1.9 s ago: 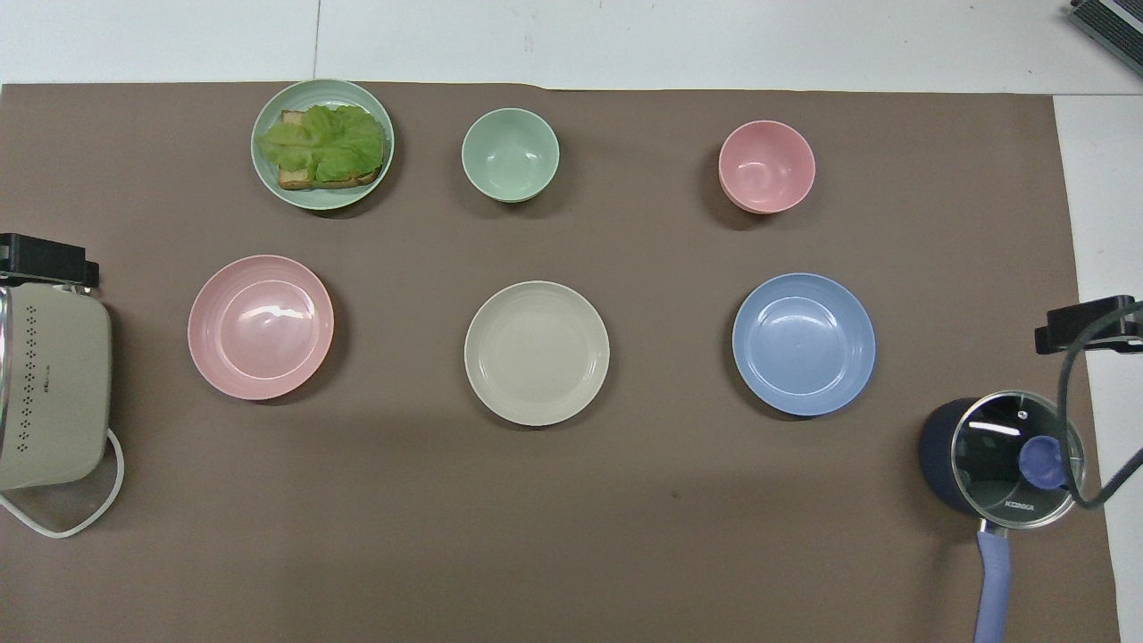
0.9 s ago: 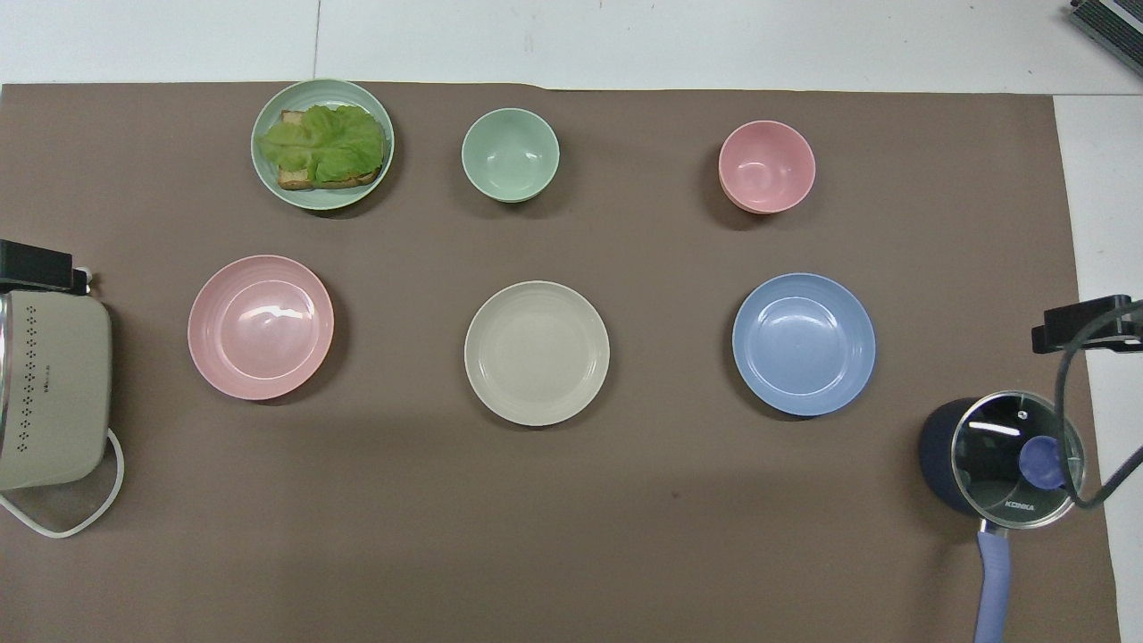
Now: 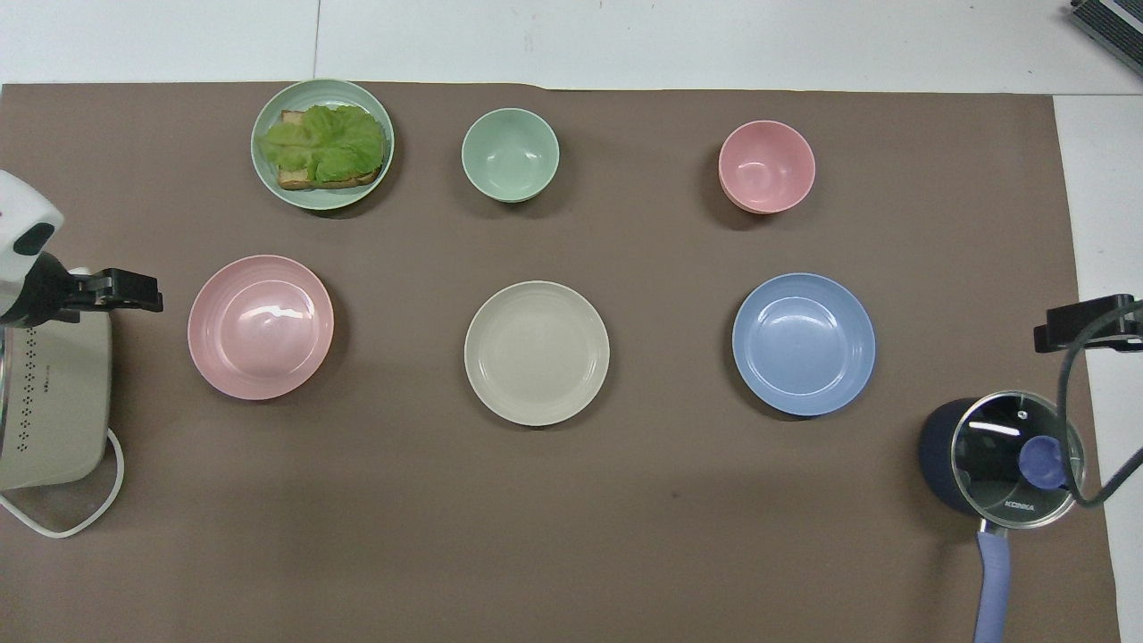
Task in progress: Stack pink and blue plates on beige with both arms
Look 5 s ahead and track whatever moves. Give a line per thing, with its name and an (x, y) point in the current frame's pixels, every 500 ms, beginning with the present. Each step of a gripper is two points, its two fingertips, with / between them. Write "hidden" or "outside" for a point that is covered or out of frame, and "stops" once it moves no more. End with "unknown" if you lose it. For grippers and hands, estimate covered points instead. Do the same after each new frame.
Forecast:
pink plate: (261, 327) (261, 327) (261, 327) (264, 325) (268, 325) (313, 311) (422, 316) (509, 337) (540, 355) stops
robot's left gripper: (179, 305)/(106, 316) (212, 320)/(145, 330) (227, 329)/(162, 338) (210, 335)/(192, 338) (192, 333)/(188, 333) (232, 321)/(228, 322) (341, 314)/(338, 314) (453, 342)/(450, 343) (467, 359)/(464, 360) (484, 357)/(457, 360) (459, 319)/(399, 330)
robot's right gripper: outside/(1046, 335) outside/(1044, 335) outside/(1044, 336) outside/(1045, 336) outside/(1054, 337) outside/(1054, 341) outside/(1065, 345) outside/(1064, 346) outside/(1064, 346) outside/(1066, 347) outside/(1055, 337)

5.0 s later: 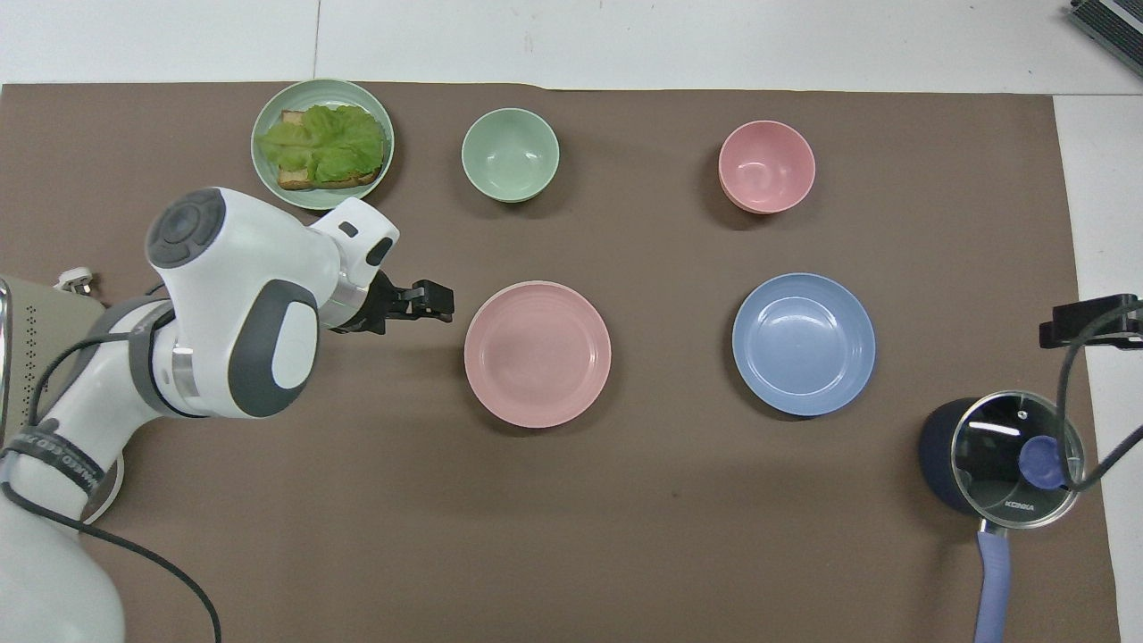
blue plate: (804, 343) (804, 343) (804, 343) (804, 343) (802, 343) (804, 340) (820, 328) (754, 313) (616, 318) (568, 328) (557, 336)
robot's left gripper: (454, 315)/(394, 327) (306, 269)/(236, 281) (188, 262)/(103, 269) (146, 278)/(52, 287) (134, 307)/(39, 317) stops
robot's right gripper: outside/(1053, 336) (1043, 340)/(958, 333) (940, 331)/(875, 326) (910, 335)/(851, 332) (880, 342)/(854, 342) (878, 332)/(875, 332) (917, 317)/(914, 317) (847, 306)/(844, 306) (704, 323)/(700, 323) (646, 334)/(643, 333) (616, 357)/(613, 357)

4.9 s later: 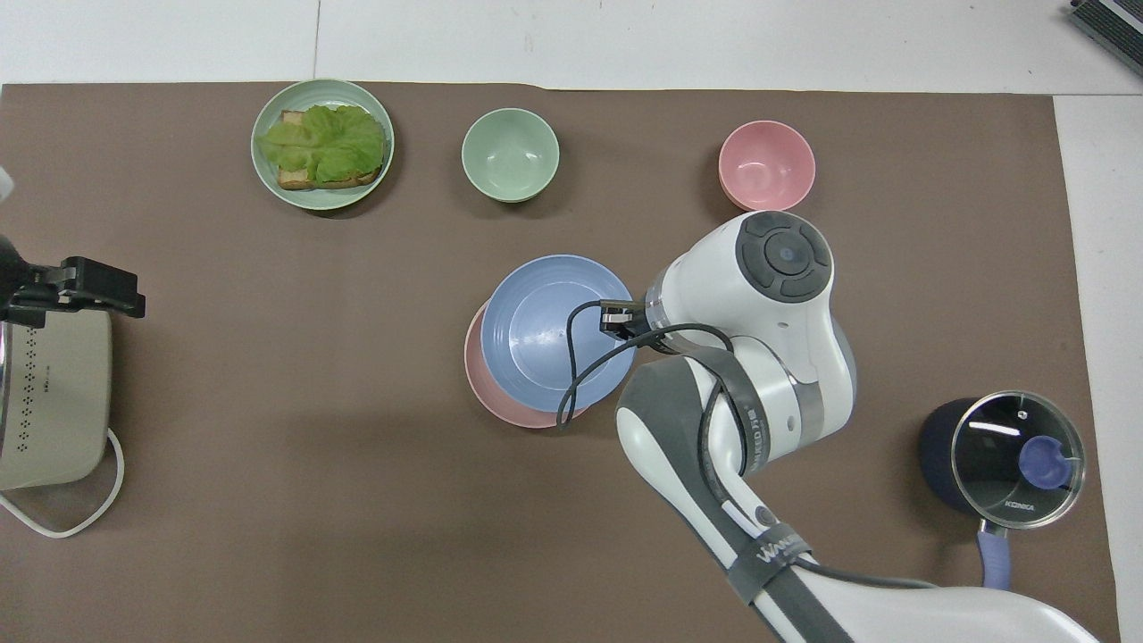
blue plate: (559, 334) (536, 355) stops
robot's right gripper: (618, 356)/(614, 356) (612, 361)/(608, 360) (615, 360)/(612, 360) (616, 358)/(610, 357) (665, 325)/(609, 321) (808, 286)/(733, 278) (934, 313)/(852, 302) (1027, 340)/(946, 327) (1114, 315)/(1016, 302) outside/(1058, 304) outside/(1055, 319)

